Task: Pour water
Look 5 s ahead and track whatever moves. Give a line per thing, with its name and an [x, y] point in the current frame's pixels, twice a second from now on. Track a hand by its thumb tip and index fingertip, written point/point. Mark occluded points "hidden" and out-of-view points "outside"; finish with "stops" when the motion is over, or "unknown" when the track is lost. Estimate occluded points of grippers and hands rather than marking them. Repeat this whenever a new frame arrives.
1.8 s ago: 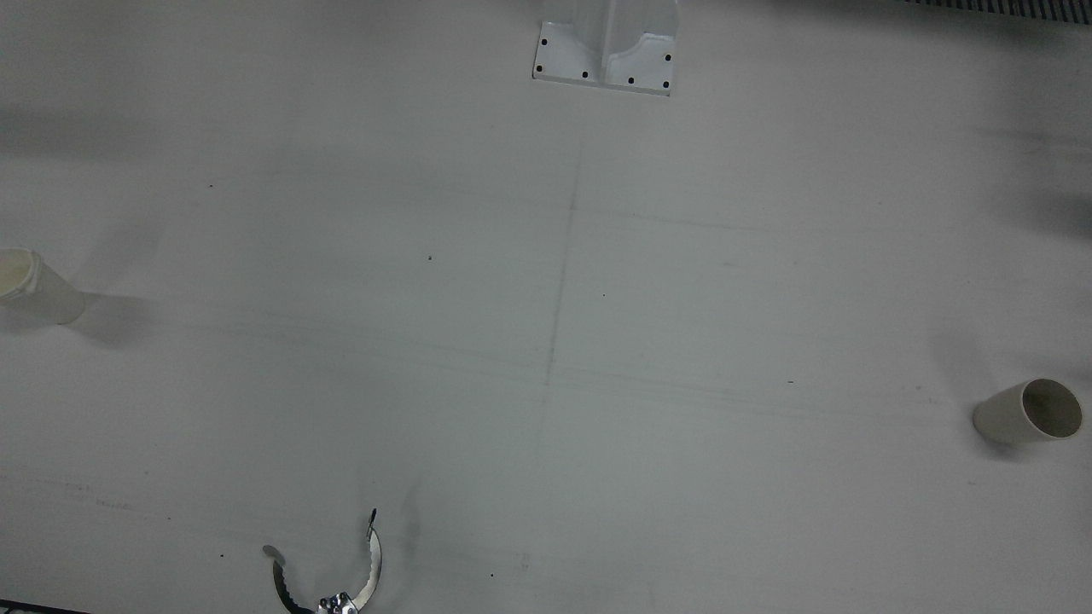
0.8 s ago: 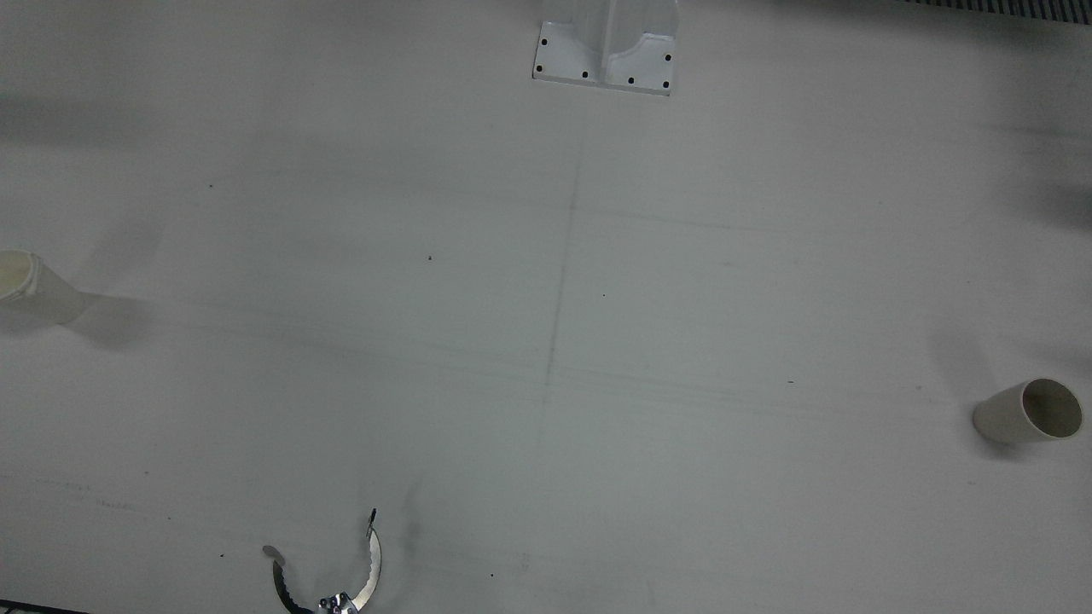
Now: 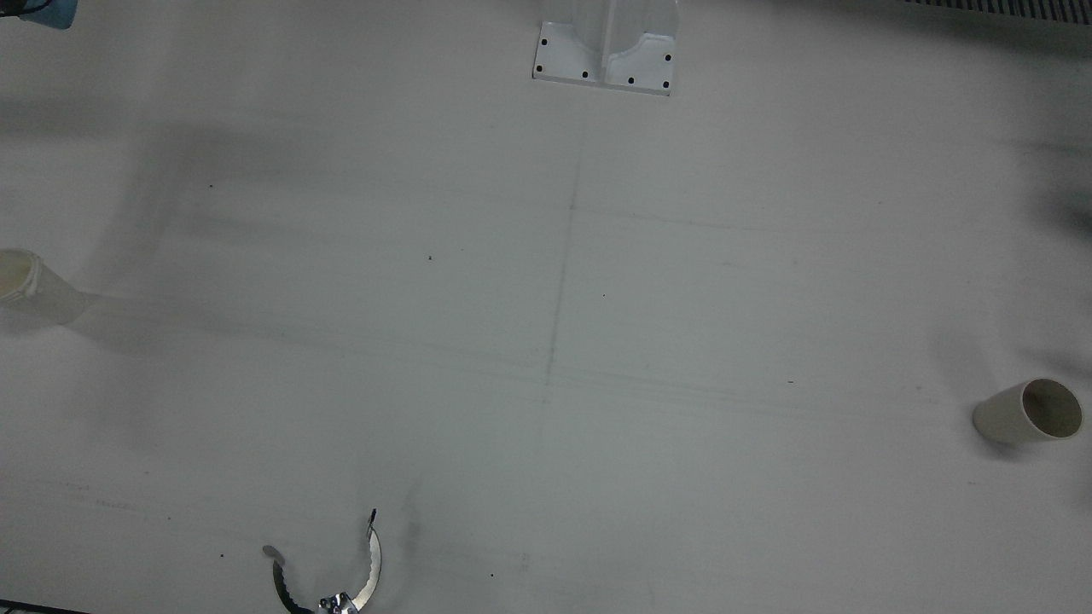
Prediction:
white paper cup with round rim: [1029, 413] [1029, 413] [1029, 413] [1029, 413] [1016, 409] [1003, 405] [960, 386] [905, 360] [876, 348] [883, 353] [889, 357]
right robot hand: outside outside [1041, 353]/[1087, 515] [993, 357]/[1039, 516] [973, 366]/[1010, 476] [954, 375]/[982, 436] [910, 360]/[934, 406] [857, 336]/[879, 381] [831, 325]/[852, 369] [837, 330]/[860, 375] [844, 335]/[868, 381]

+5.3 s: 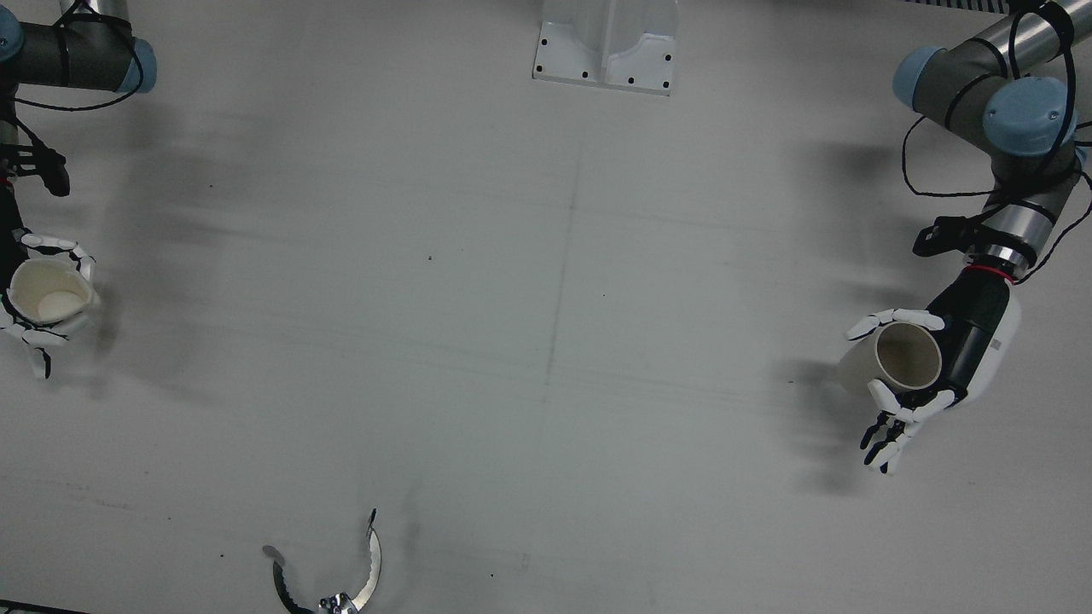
white paper cup with pinched rim: [53, 295] [54, 265] [55, 247] hidden hidden hidden hidden hidden hidden hidden hidden
white paper cup with round rim: [892, 360] [783, 327] [687, 294] [611, 261] [536, 229] [543, 231] [667, 284] [792, 336] [898, 375] [979, 399] [1049, 420]
left robot hand: [87, 278]/[65, 341] [104, 266]/[85, 302] [166, 248]/[159, 269] [297, 220]/[315, 245] [428, 192]/[470, 222] [505, 176]/[561, 208] outside outside outside outside outside
right robot hand: [848, 338]/[872, 384] [743, 303]/[756, 348] [650, 270]/[656, 316] [577, 241]/[579, 290] [504, 211]/[502, 264] [511, 214]/[510, 268] [631, 263]/[638, 313] [751, 311]/[766, 358] [855, 348]/[875, 394] [936, 373]/[961, 417] [1005, 394]/[1034, 437]

